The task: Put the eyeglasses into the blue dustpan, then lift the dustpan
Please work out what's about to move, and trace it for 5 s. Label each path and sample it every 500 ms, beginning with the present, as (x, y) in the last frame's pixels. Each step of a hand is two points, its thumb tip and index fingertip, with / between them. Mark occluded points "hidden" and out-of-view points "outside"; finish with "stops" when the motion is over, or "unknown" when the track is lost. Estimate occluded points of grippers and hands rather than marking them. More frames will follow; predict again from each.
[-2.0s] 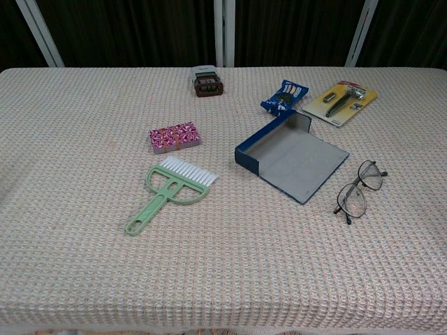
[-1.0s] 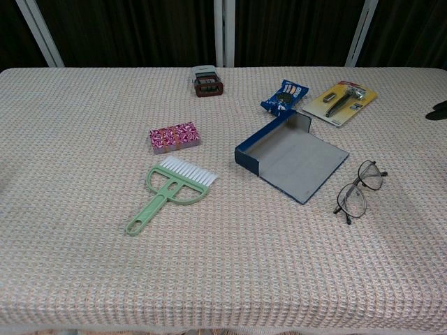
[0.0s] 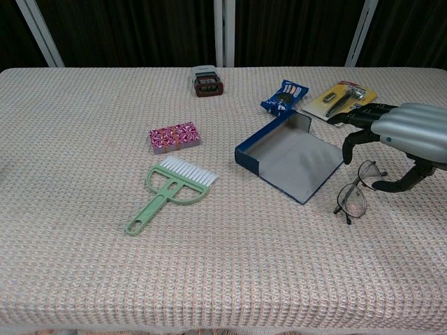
round wire-frame eyeglasses: (360, 190) (360, 190) (359, 190) (358, 190) (353, 183) (329, 161) (294, 142) (288, 144) (286, 146) stops
right robot hand: (372, 185)/(347, 163) (365, 184)/(350, 171) (362, 183)/(353, 177) (358, 181)/(355, 181) (353, 174)/(350, 173) (330, 152)/(326, 151) (296, 136)/(292, 135) (291, 138)/(287, 137) (288, 143)/(281, 135) (305, 147)/(280, 111) (324, 143)/(290, 141)

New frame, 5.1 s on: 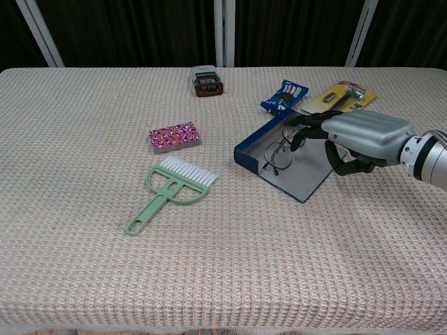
round wire-frame eyeglasses: (286, 147) (281, 147) (270, 144) (270, 144) (270, 144) (268, 142) (264, 140) (268, 142) (297, 156) (328, 167) (314, 163)
blue folding glasses case: (290, 154) (290, 154) (290, 154) (290, 154) (290, 154) (287, 152) (283, 149) (283, 147) (299, 154) (329, 164) (317, 162)
right robot hand: (328, 142)/(292, 150) (319, 146)/(286, 153) (306, 144)/(275, 150) (339, 172)/(296, 124) (335, 183)/(286, 126) (324, 183)/(283, 138) (312, 178)/(283, 152) (309, 168)/(287, 155) (325, 155)/(315, 150) (352, 155)/(342, 151) (329, 151)/(315, 129)

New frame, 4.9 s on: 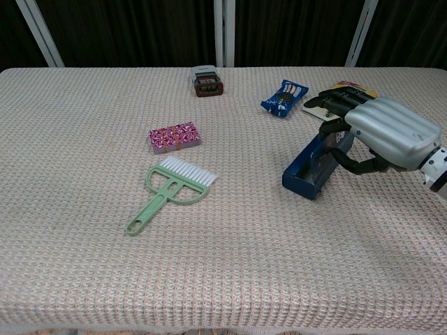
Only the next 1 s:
right robot hand: (332, 150)/(321, 139) (319, 157)/(291, 89) (410, 174)/(399, 111)

